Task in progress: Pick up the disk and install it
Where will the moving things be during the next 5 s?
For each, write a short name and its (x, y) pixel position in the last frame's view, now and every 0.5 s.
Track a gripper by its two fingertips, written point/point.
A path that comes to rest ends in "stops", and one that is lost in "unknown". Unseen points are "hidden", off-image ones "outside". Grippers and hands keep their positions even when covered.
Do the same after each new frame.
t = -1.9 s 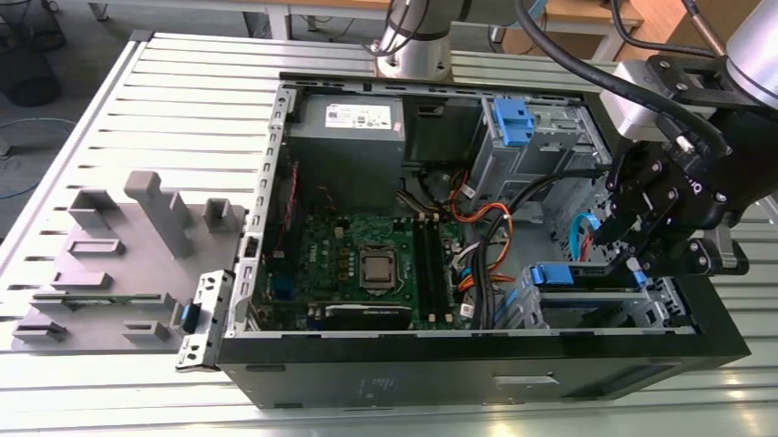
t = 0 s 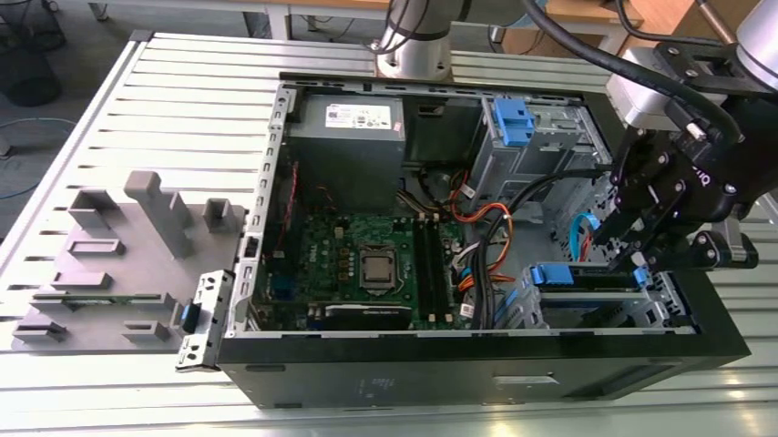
gripper: (611, 233)/(625, 265) (609, 229)/(622, 260) (607, 225)/(619, 255) (607, 223)/(619, 253) (609, 225)/(621, 255) (605, 230)/(617, 260) (603, 232)/(615, 262) (603, 233)/(615, 261) (606, 242)/(611, 253) stops

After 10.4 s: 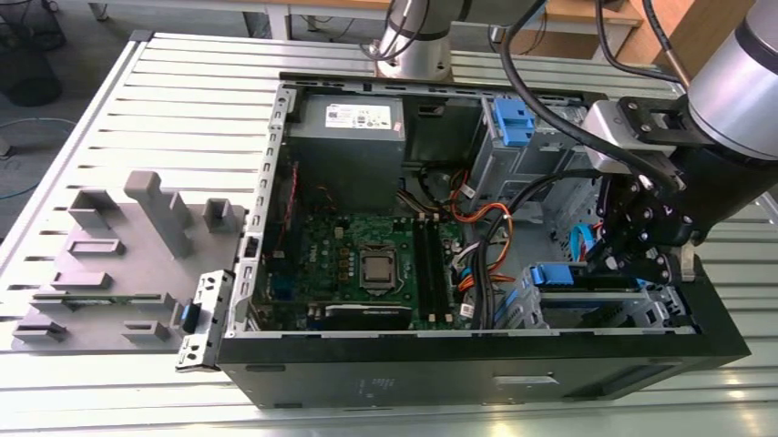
gripper: (601, 261)/(604, 267) (601, 262)/(603, 267) (600, 263)/(602, 268) (600, 263)/(602, 268) (599, 259)/(603, 272) (600, 258)/(605, 270) (606, 251)/(611, 264) (613, 244)/(618, 257) (614, 243)/(619, 256) (622, 243)/(628, 256) (630, 243)/(636, 256)

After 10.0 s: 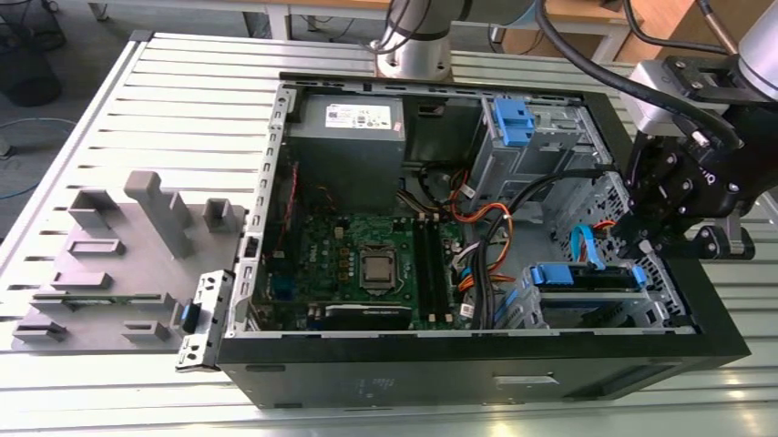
gripper: (625, 234)/(634, 253) (625, 234)/(633, 254) (624, 233)/(632, 252) (622, 230)/(630, 249) (621, 229)/(630, 248) (621, 228)/(629, 247) (619, 225)/(627, 243) stops

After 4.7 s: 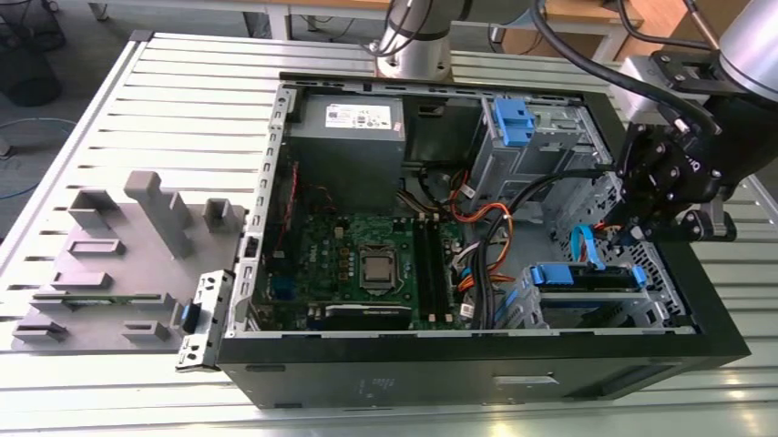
gripper: (619, 221)/(627, 239) (620, 221)/(628, 239) (622, 221)/(630, 239) (630, 221)/(638, 239) (635, 222)/(644, 239) (635, 222)/(643, 240) (633, 223)/(641, 241) (633, 223)/(641, 240) (633, 225)/(640, 239) (635, 229)/(638, 234) (633, 229)/(635, 234)

